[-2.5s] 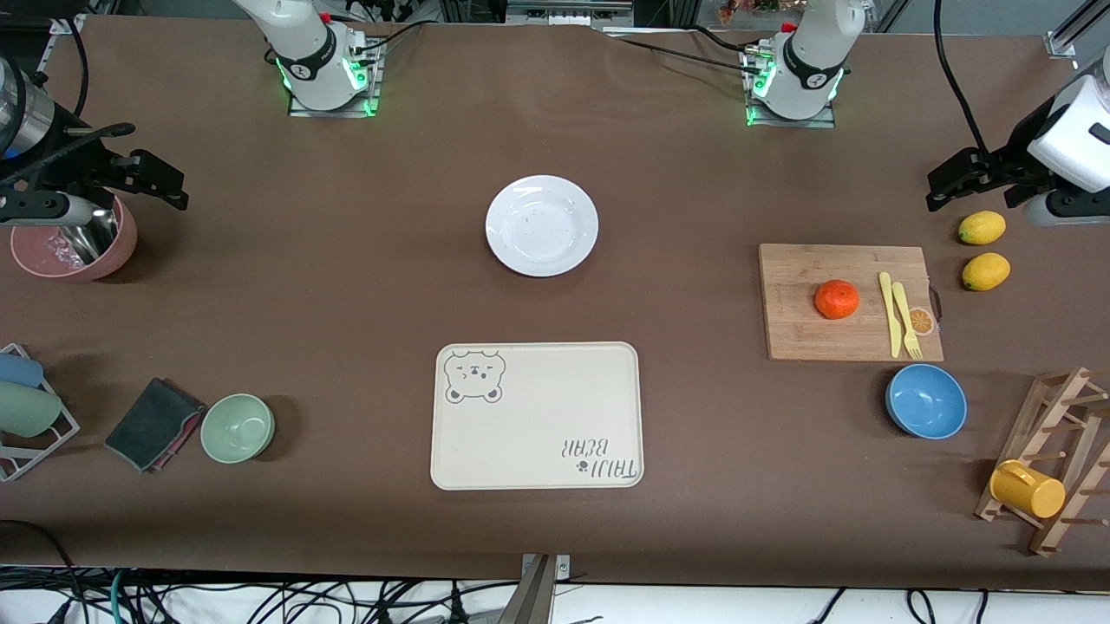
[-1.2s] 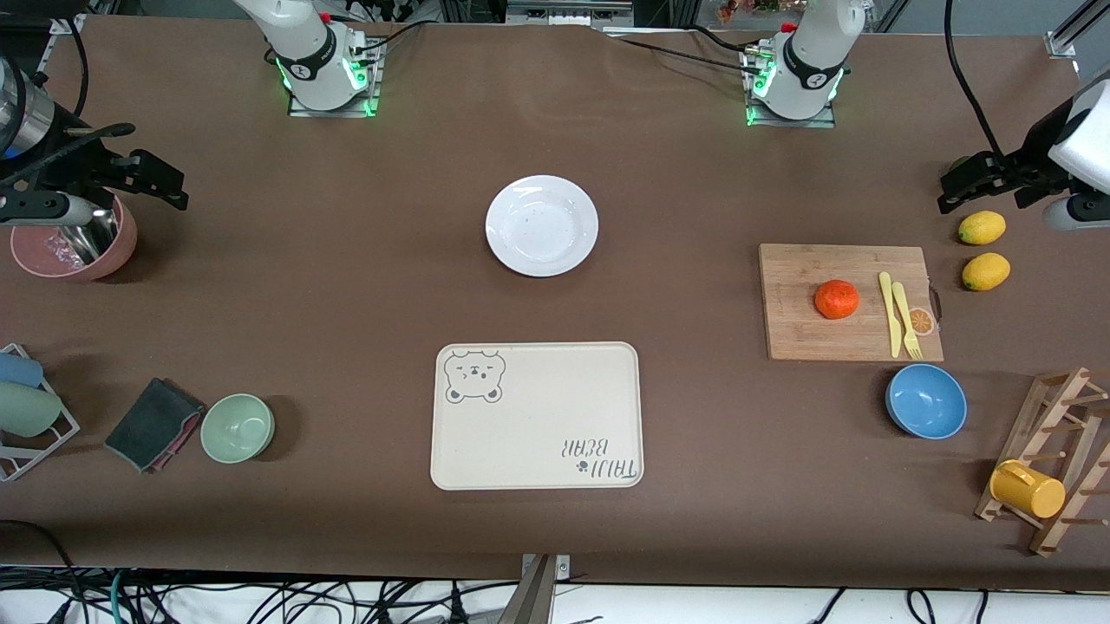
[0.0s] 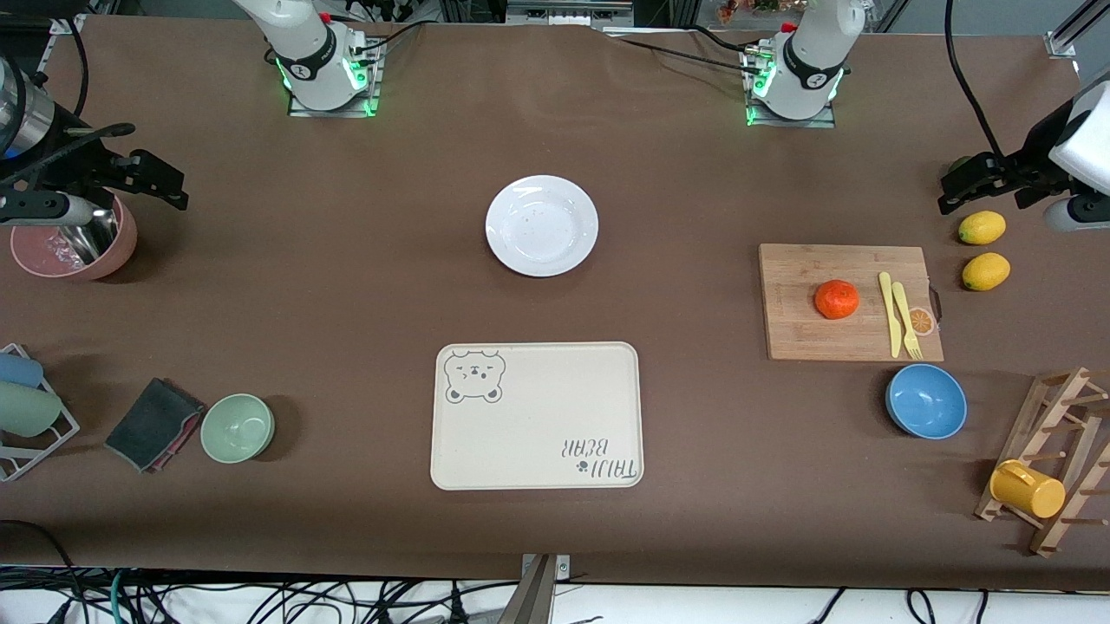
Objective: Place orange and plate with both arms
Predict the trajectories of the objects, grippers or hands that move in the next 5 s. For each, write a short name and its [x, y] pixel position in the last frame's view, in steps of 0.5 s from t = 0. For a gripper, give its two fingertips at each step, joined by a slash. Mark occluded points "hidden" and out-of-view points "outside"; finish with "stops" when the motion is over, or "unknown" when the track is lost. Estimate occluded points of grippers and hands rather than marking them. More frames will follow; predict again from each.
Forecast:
robot's left gripper: [943, 206]/[1013, 201] [943, 207]/[1013, 202] [944, 207]/[1014, 202] [944, 207]/[1014, 202] [948, 210]/[1017, 204] [947, 210]/[1016, 204] [923, 224]/[988, 219] [895, 253]/[954, 249] [848, 278]/[898, 276] [825, 298]/[871, 296] [816, 298]/[860, 296]

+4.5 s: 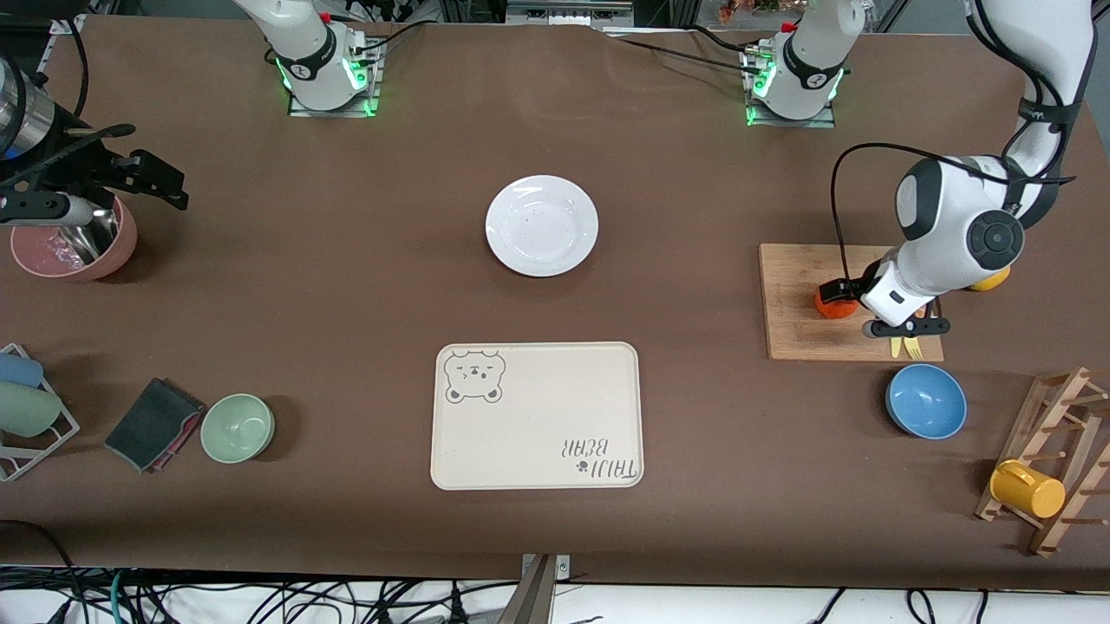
orange: [836, 300] [836, 300] [836, 300] [806, 290] [737, 267] [668, 244] [584, 227] [548, 229] hidden hidden hidden
robot's left gripper: [825, 298]/[871, 296] [816, 297]/[860, 296] [818, 297]/[850, 296] [811, 290]/[843, 289] [760, 271]/[792, 275] [654, 231]/[687, 236] [569, 220]/[601, 219] [531, 221]/[562, 218] [536, 224]/[566, 220] [558, 245]/[601, 237] [701, 277]/[749, 272]
robot's right gripper: [115, 203]/[182, 203] [115, 203]/[182, 204] [115, 203]/[182, 204] [115, 203]/[182, 204] [114, 203]/[181, 204] [114, 203]/[181, 204] [114, 203]/[181, 204] [114, 203]/[180, 204] [113, 203]/[180, 204] [119, 203]/[185, 204] [187, 195]/[246, 189]

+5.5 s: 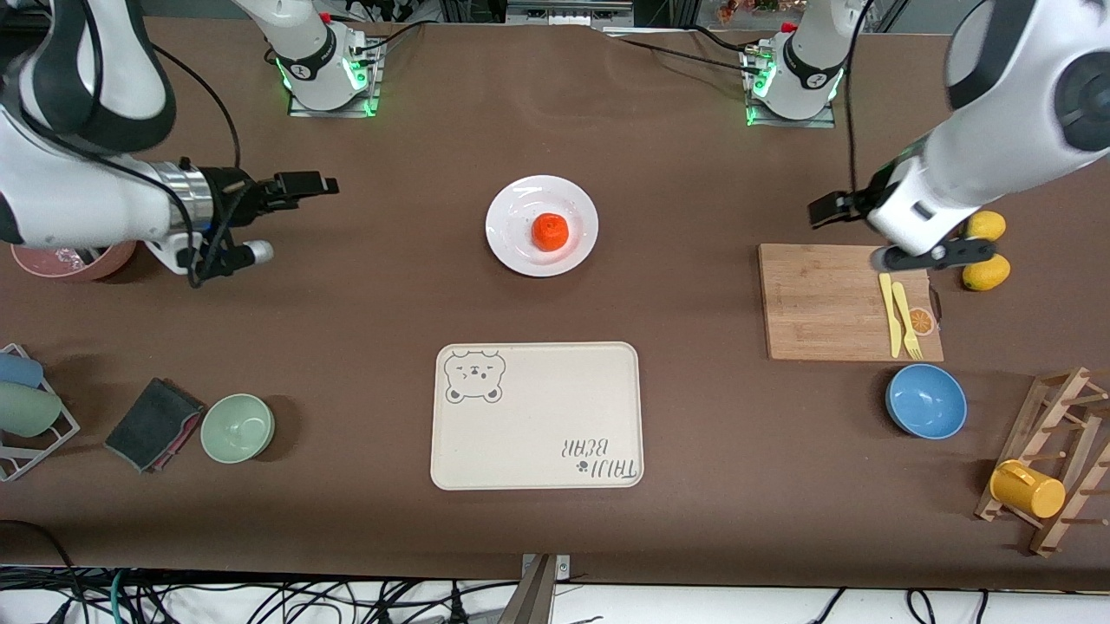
orange: [550, 231] [550, 231] [550, 231] [550, 231] [550, 231] [550, 231] [550, 231] [550, 231] [550, 231] [552, 242] [555, 261]
white plate: [541, 225] [541, 225] [541, 225] [541, 225] [541, 225] [541, 225] [541, 225] [541, 225] [541, 225] [543, 236] [547, 255]
robot's left gripper: [817, 221]/[878, 215] [874, 201]/[942, 190] [862, 205]/[930, 196] [882, 210]/[951, 203] [888, 214]/[955, 205] [896, 217]/[962, 207] stops
robot's right gripper: [297, 200]/[334, 186] [360, 228]/[380, 207] [416, 251]/[426, 229] [468, 248]/[477, 225] [490, 248]/[500, 229] [494, 247]/[502, 234] [497, 247]/[504, 237] [502, 245]/[508, 237] [505, 241]/[506, 240] [506, 241]/[507, 240] [509, 253]/[509, 252]

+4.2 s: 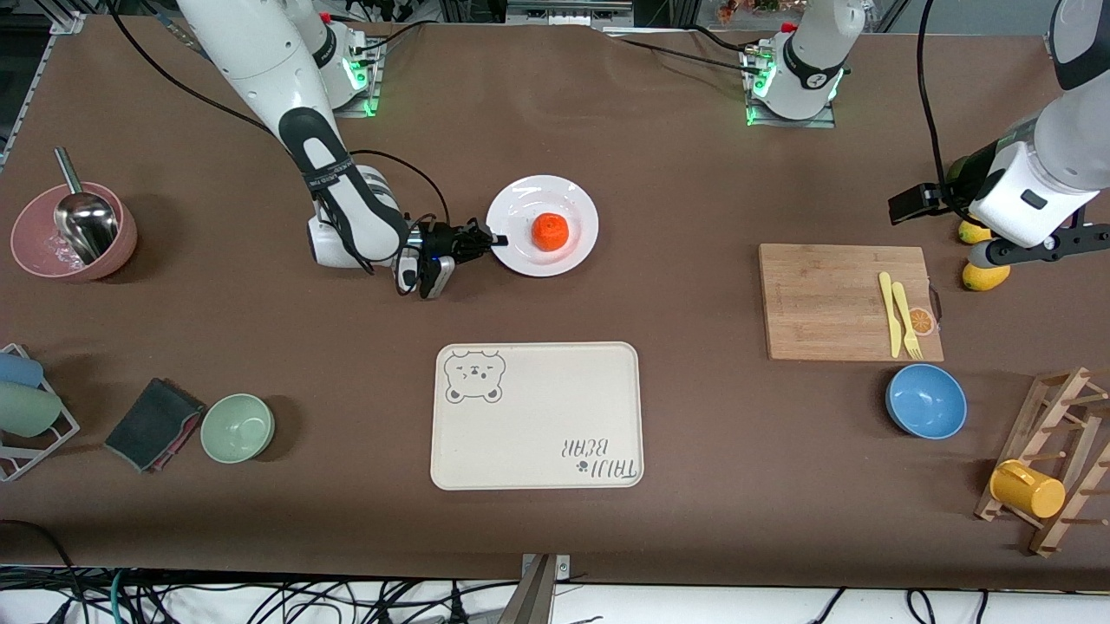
orange: [550, 231] [553, 250] [556, 269] [546, 320] [543, 367] [549, 391] stops
white plate: [541, 225] [545, 244] [549, 262] [537, 312] [535, 357] [542, 380] stops
robot's right gripper: [506, 241]/[506, 240] [506, 242]/[507, 240] [511, 269]/[512, 268] [490, 321]/[491, 320] [489, 369]/[490, 368] [500, 386]/[501, 385] [498, 392]/[502, 390] [477, 398]/[499, 386] [452, 393]/[486, 376] [355, 369]/[403, 349] [243, 325]/[307, 312]

